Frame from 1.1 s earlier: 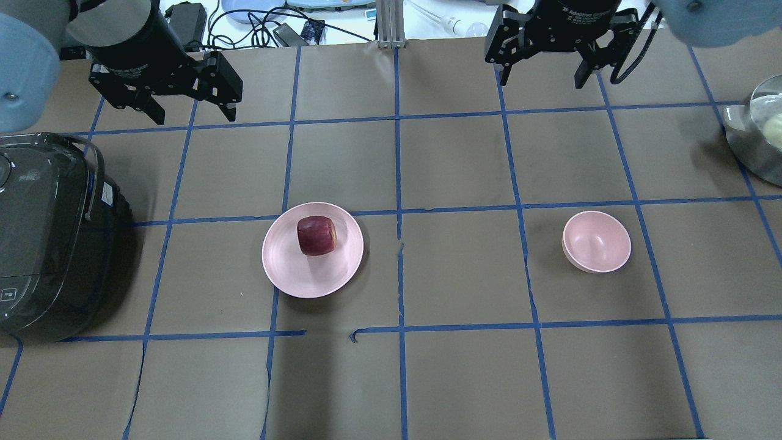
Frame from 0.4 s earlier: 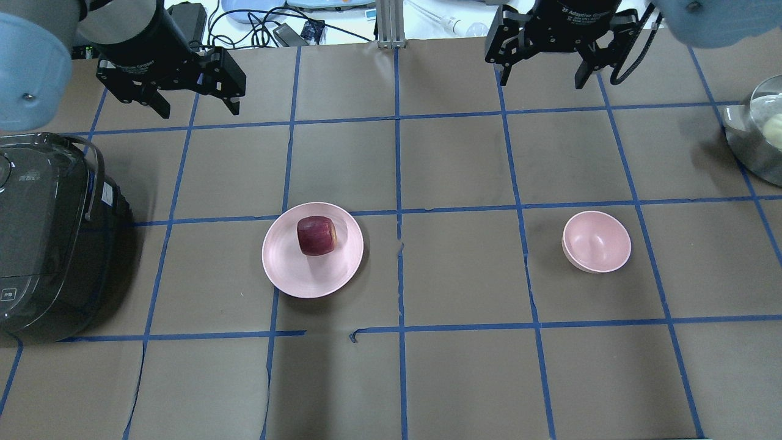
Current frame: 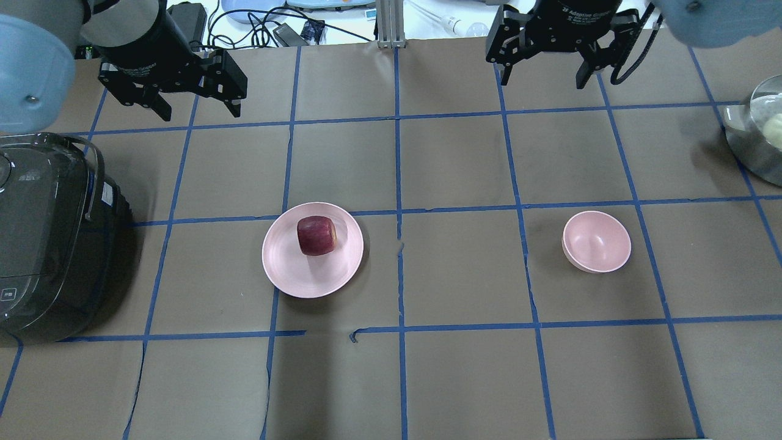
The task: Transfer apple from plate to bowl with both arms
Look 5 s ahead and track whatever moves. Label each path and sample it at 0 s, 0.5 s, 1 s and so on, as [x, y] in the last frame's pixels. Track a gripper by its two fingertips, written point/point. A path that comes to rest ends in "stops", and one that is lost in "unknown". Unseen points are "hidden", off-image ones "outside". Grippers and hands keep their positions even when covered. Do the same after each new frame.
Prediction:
small pink bowl: [596, 242] [596, 242] [596, 242] [596, 242] [596, 242] [596, 242] [596, 242] [596, 242] [598, 241] [596, 237] [552, 217]
robot's left gripper: [173, 116]/[237, 112] [172, 119]/[236, 114] [173, 121]/[237, 117] [172, 121]/[237, 116] [172, 120]/[237, 116] [198, 138]/[257, 131] [270, 197]/[319, 186] [289, 215]/[335, 206] [294, 230]/[338, 222] [299, 234]/[341, 227] [304, 225]/[336, 221]
robot's right gripper: [509, 78]/[577, 82] [508, 78]/[576, 83] [507, 80]/[575, 85] [509, 83]/[577, 87] [512, 82]/[579, 87] [557, 107]/[621, 110] [624, 173]/[680, 178] [617, 227]/[666, 233] [605, 251]/[640, 255] [621, 245]/[626, 246] [581, 223]/[584, 223]

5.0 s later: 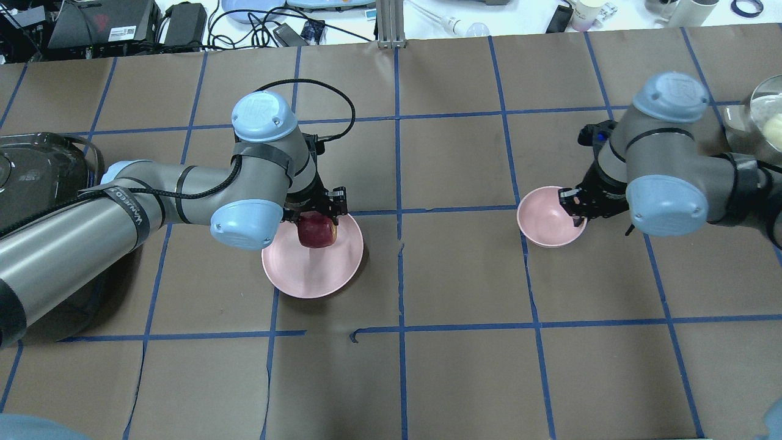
dark red apple: [316, 229] [310, 199] [322, 196] [358, 201] [417, 212] [445, 228] [462, 241] [462, 235] stops
small pink bowl: [551, 216] [473, 229] [462, 236] stops
robot's left gripper: [304, 225]/[336, 221] [296, 194]/[331, 190] [302, 192]/[337, 187] [338, 195]/[371, 185] [404, 207]/[437, 195] [438, 230]/[470, 217] [445, 240]/[478, 228] [442, 227]/[487, 212] [376, 197]/[423, 185] [246, 171]/[295, 161] [172, 136]/[235, 126]
robot's right gripper: [578, 223]/[581, 223] [498, 232]/[500, 232] [482, 239]/[493, 241] [483, 191]/[531, 196] [507, 139]/[573, 145] [511, 121]/[582, 126] [515, 114]/[586, 117] [513, 115]/[584, 117] [517, 123]/[588, 124] stops

